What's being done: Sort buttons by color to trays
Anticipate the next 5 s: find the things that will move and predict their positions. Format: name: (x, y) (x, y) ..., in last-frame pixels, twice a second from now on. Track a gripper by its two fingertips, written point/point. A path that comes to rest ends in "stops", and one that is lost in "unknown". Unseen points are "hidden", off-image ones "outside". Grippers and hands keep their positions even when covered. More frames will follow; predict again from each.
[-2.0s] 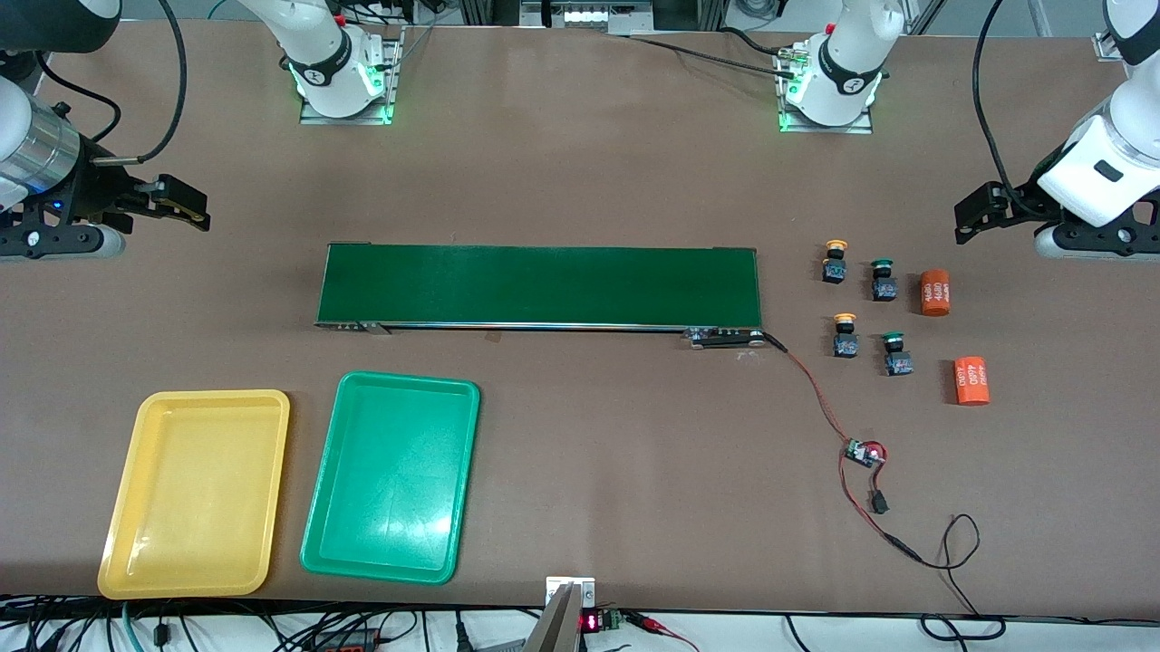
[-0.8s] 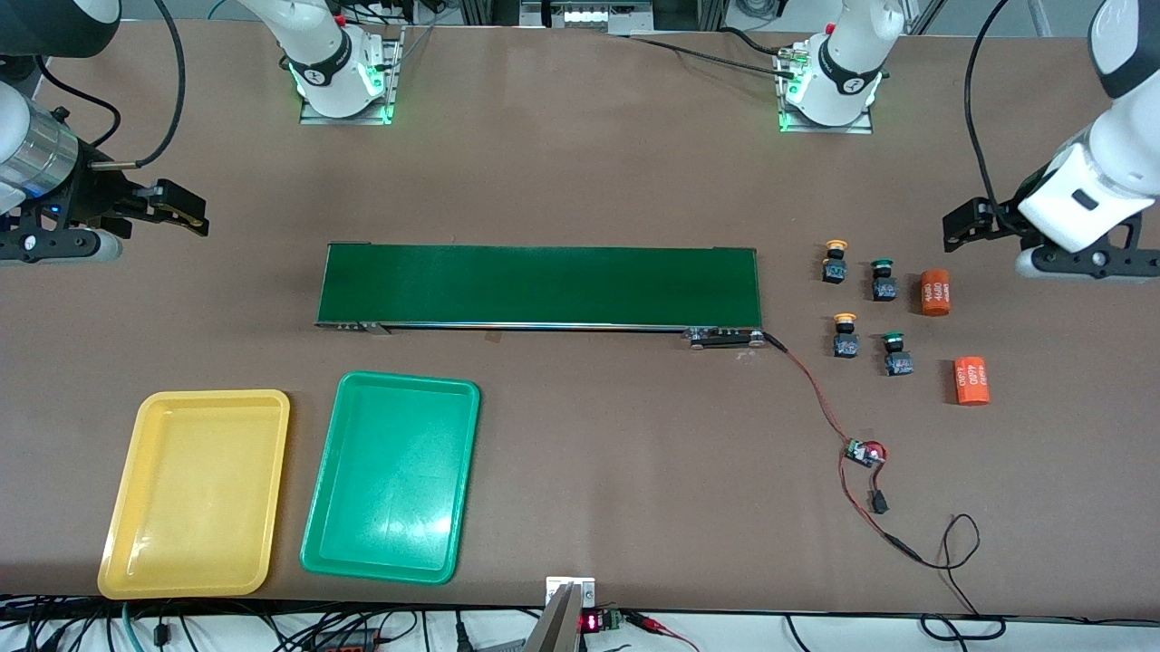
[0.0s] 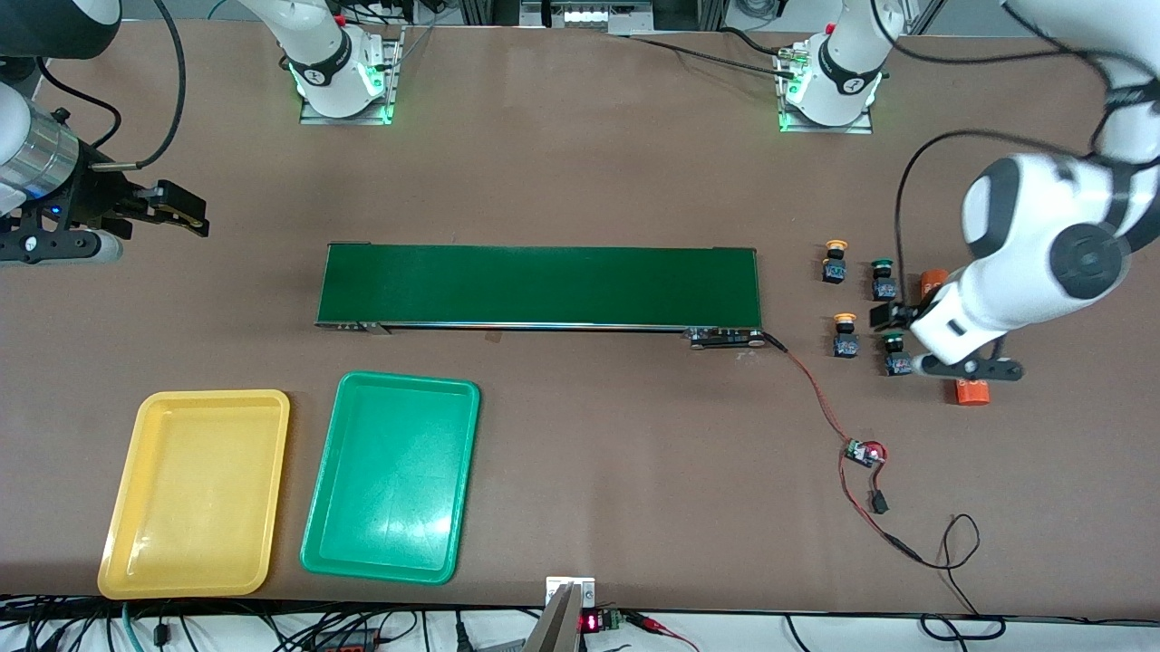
yellow push button: (845, 335) (845, 335) (845, 335) (835, 323) (825, 309) hidden hidden hidden (684, 283) (672, 283) (661, 283)
robot's left gripper: (877, 326)/(934, 330) (841, 352)/(891, 356) (825, 343)/(870, 346) (828, 344)/(849, 346) (833, 339)/(855, 342) (722, 288)/(745, 291) (691, 292)/(715, 294) (708, 292)/(760, 293) (879, 344)/(937, 343) (913, 370)/(963, 373) (886, 364)/(933, 368)

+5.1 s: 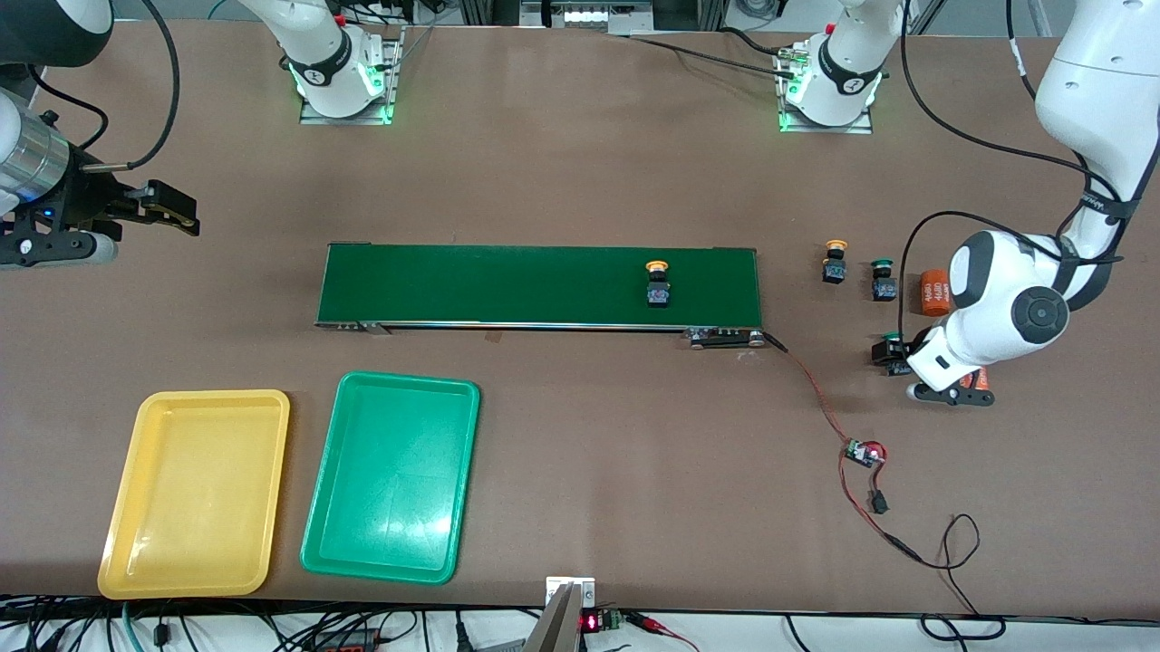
yellow push button: (658, 283) (646, 283) (636, 283) (626, 283) (615, 283) (603, 283) (591, 283) (580, 283) (568, 283) (557, 283) (546, 283)
green push button: (897, 353) (884, 346) (874, 340) hidden hidden (701, 290) (691, 290) (679, 290) (667, 290) (655, 290) (644, 288)
robot's left gripper: (878, 360)/(921, 364) (882, 362)/(902, 364) (810, 323)/(833, 327) (716, 292)/(737, 296) (701, 295)/(729, 299) (747, 294)/(804, 294) (840, 294)/(901, 299) (836, 281)/(889, 287) (831, 279)/(880, 285) (865, 298)/(919, 302) (889, 310)/(946, 319)
robot's right gripper: (123, 234)/(194, 230) (126, 237)/(196, 232) (130, 228)/(200, 223) (139, 228)/(209, 222) (167, 214)/(233, 210) (291, 198)/(353, 200) (357, 213)/(413, 215) (419, 236)/(470, 237) (426, 244)/(476, 246) (427, 251)/(477, 253) (434, 268)/(485, 268)

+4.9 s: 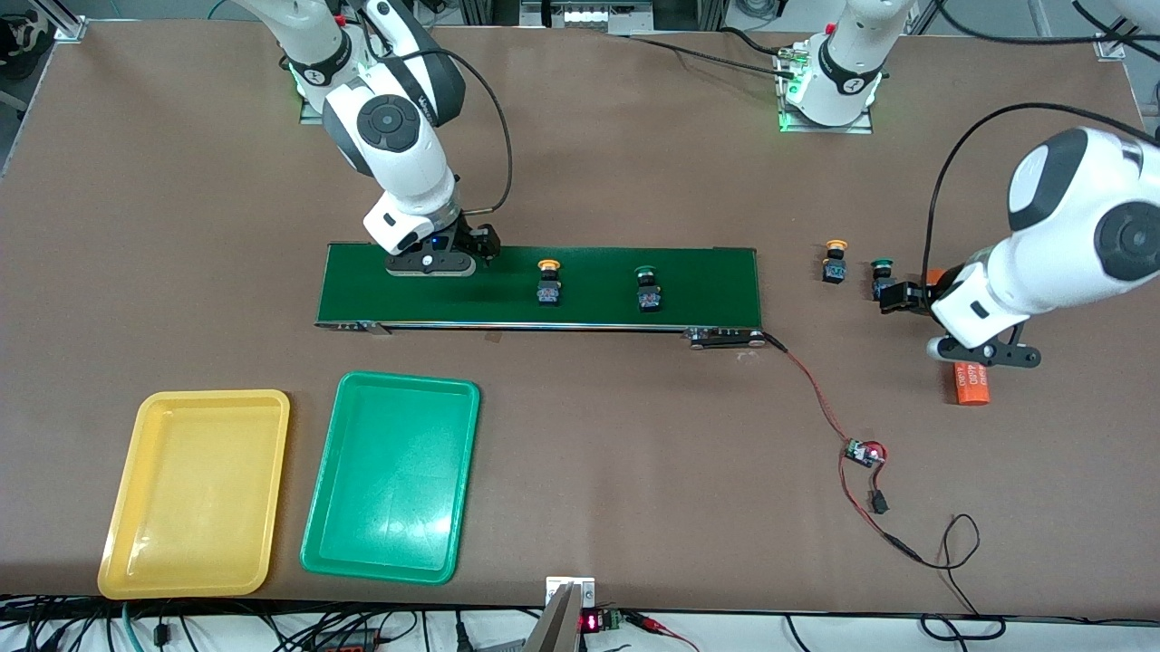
yellow push button: (549, 283) (536, 282) (524, 281) (513, 281) (502, 281) (492, 281) (481, 281) (464, 283) (377, 313) (257, 351) (213, 396)
green push button: (647, 288) (636, 288) (624, 288) (613, 288) (602, 288) (591, 288) (581, 288) (572, 288) (561, 288) (552, 288) (541, 288)
yellow push button: (834, 261) (834, 261) (834, 261) (834, 261) (834, 261) (818, 265) (782, 273) (722, 292) (704, 293) (695, 293) (684, 293)
robot's left gripper: (885, 307)/(942, 314) (882, 313)/(938, 321) (842, 299)/(891, 305) (814, 261)/(856, 270) (817, 259)/(838, 264) (828, 275)/(849, 280) (765, 279)/(788, 283) (706, 297)/(728, 300) (684, 294)/(727, 299) (744, 294)/(798, 297) (858, 304)/(909, 310)
robot's right gripper: (433, 263)/(484, 264) (436, 270)/(486, 270) (436, 270)/(487, 270) (443, 271)/(493, 270) (449, 276)/(498, 275) (452, 278)/(500, 276) (453, 284)/(497, 283) (449, 301)/(471, 300) (353, 333)/(379, 332) (237, 365)/(262, 362) (196, 408)/(222, 403)

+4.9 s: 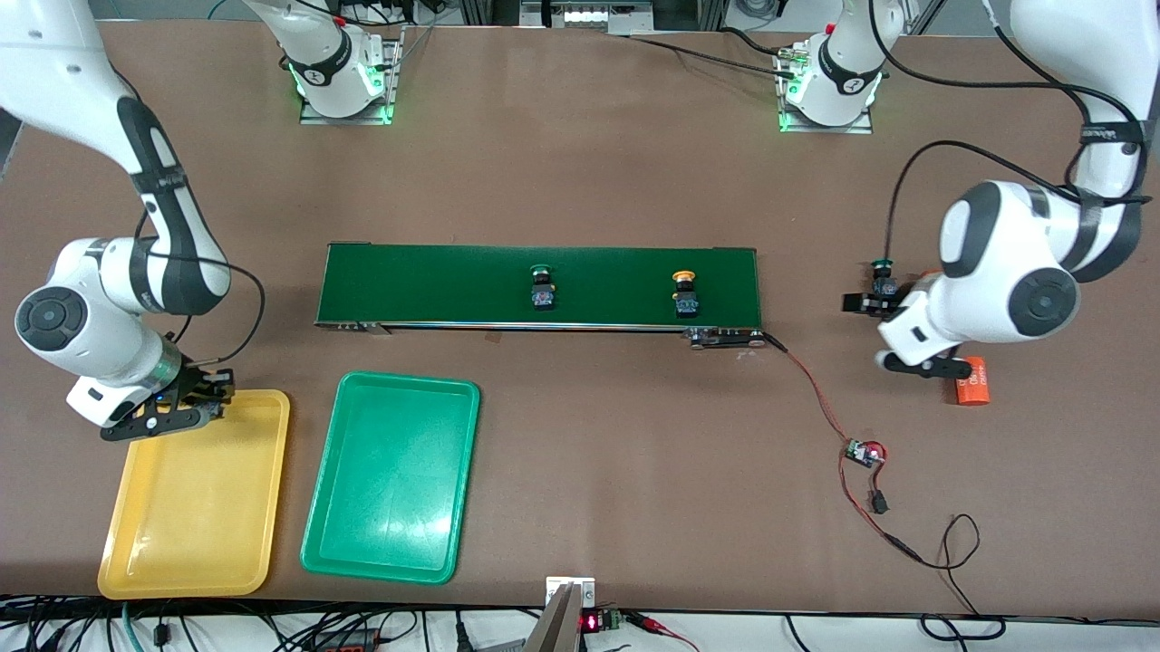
yellow push button: (214, 393) (205, 418) stops
green push button: (542, 288) (533, 286) (520, 286) (509, 286) (498, 286) (487, 286) (476, 286) (465, 286) (454, 286) (444, 286) (435, 284)
yellow push button: (685, 293) (676, 293) (663, 293) (652, 293) (641, 293) (630, 293) (619, 293) (608, 293) (597, 292) (587, 292) (575, 292)
green push button: (883, 279) (883, 279) (882, 279) (841, 280) (799, 280) (759, 282) (726, 288) (715, 288) (704, 288) (693, 288) (682, 288)
robot's left gripper: (848, 306)/(900, 311) (874, 296)/(922, 301) (857, 289)/(902, 292) (867, 292)/(887, 293) (833, 295)/(856, 297) (742, 295)/(763, 296) (713, 295)/(737, 297) (747, 293)/(798, 294) (896, 328)/(952, 329) (955, 366)/(1013, 376) (956, 384)/(1008, 396)
robot's right gripper: (200, 404)/(225, 399) (192, 429)/(217, 425) (190, 431)/(221, 426) (175, 426)/(230, 418) (225, 363)/(282, 360) (320, 293)/(375, 288) (385, 278)/(438, 274) (416, 269)/(467, 266) (421, 273)/(470, 269) (414, 285)/(462, 281) (416, 294)/(455, 290)

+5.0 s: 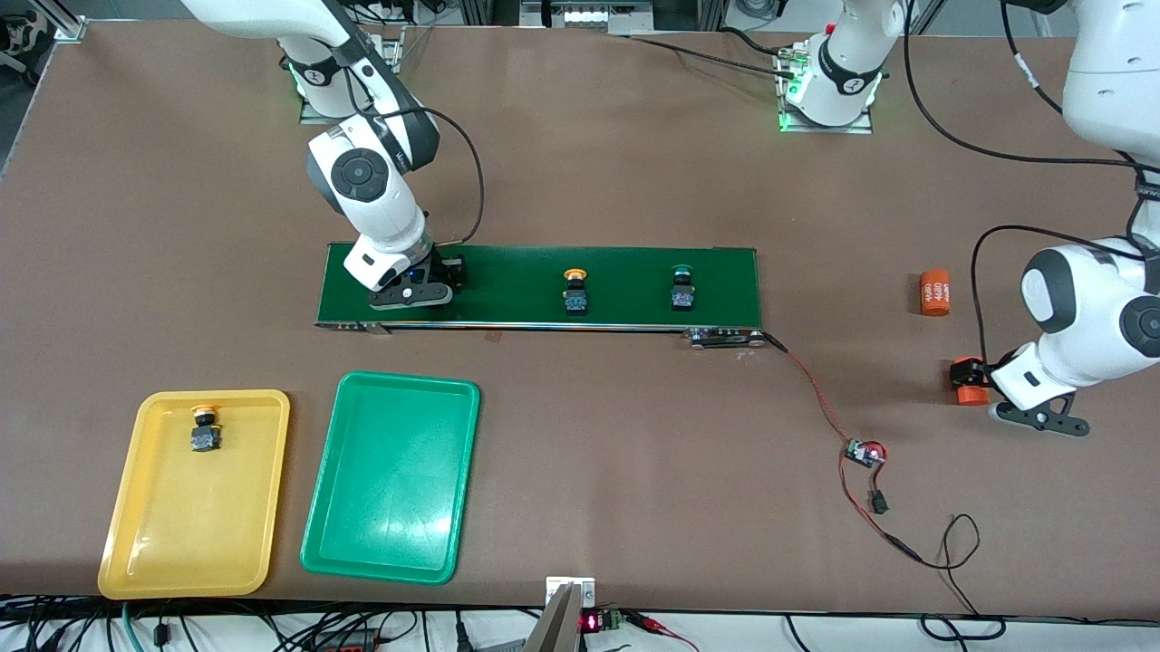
green push button: (435, 284) (416, 292) (365, 343) (379, 394) (385, 417) (386, 423) stops
yellow push button: (575, 292) (564, 292) (554, 292) (543, 292) (532, 291) (523, 290) (513, 290) (502, 290) (491, 290) (480, 290) (471, 290)
green push button: (681, 288) (670, 288) (661, 288) (651, 288) (641, 287) (630, 287) (620, 286) (609, 286) (598, 286) (589, 286) (578, 286)
orange cylinder with white lettering: (971, 380) (971, 380) (971, 380) (961, 370) hidden hidden hidden hidden (710, 281) (700, 270) (689, 273)
robot's left gripper: (955, 384)/(1007, 395) (948, 384)/(997, 394) (949, 381)/(979, 386) (950, 372)/(976, 377) (890, 351)/(916, 364) (809, 321)/(823, 345) (723, 298)/(726, 324) (718, 293)/(719, 319) (720, 283)/(722, 327) (765, 279)/(774, 330) (856, 306)/(882, 353)
robot's right gripper: (416, 294)/(454, 290) (403, 313)/(425, 312) (345, 366)/(370, 365) (367, 421)/(390, 420) (369, 433)/(394, 432) (361, 434)/(403, 431) (339, 380)/(391, 378) (370, 308)/(423, 307) (403, 286)/(454, 286) (424, 287)/(474, 285) (437, 292)/(486, 287)

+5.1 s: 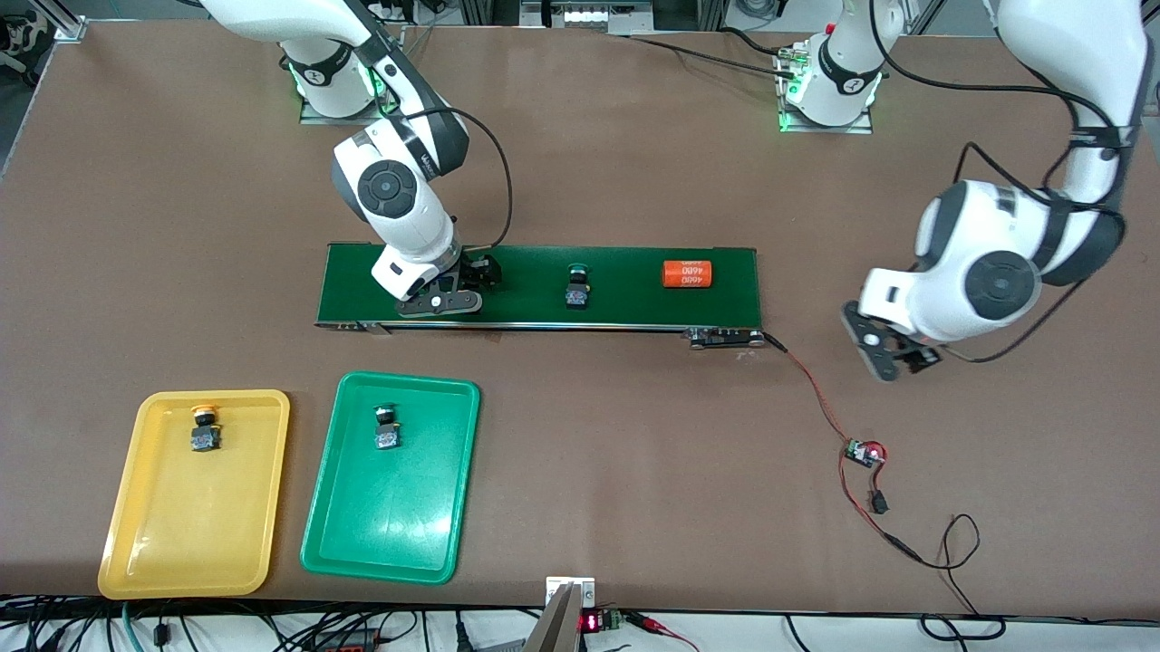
yellow push button: (469, 290) (463, 290) (446, 299) (382, 332) (321, 369) (260, 405) (249, 414) stops
green push button: (576, 286) (566, 286) (555, 286) (543, 286) (531, 285) (519, 284) (508, 284) (497, 284) (486, 284) (475, 284) (466, 284)
orange cylinder with white lettering: (687, 273) (678, 286) (665, 282) (654, 277) (642, 277) (630, 277) (619, 277) (608, 277) (597, 277) (586, 277) (576, 277)
orange cylinder with white lettering: hidden (935, 292) (935, 292) (935, 291) (933, 289) (932, 286) hidden hidden (707, 292) (707, 296) (705, 286)
robot's left gripper: (871, 308)/(899, 354) (916, 309)/(959, 338) (933, 297)/(980, 309) (915, 296)/(960, 307) (924, 294)/(948, 301) (921, 284)/(945, 295) (837, 280)/(854, 303) (739, 274)/(749, 299) (715, 277)/(719, 302) (717, 274)/(722, 309) (758, 262)/(774, 312)
robot's right gripper: (438, 292)/(486, 288) (444, 304)/(489, 299) (437, 316)/(459, 314) (353, 360)/(378, 359) (284, 409)/(308, 404) (239, 425)/(264, 421) (226, 431)/(261, 424) (225, 432)/(279, 423) (300, 366)/(353, 363) (360, 303)/(411, 303) (391, 283)/(441, 285)

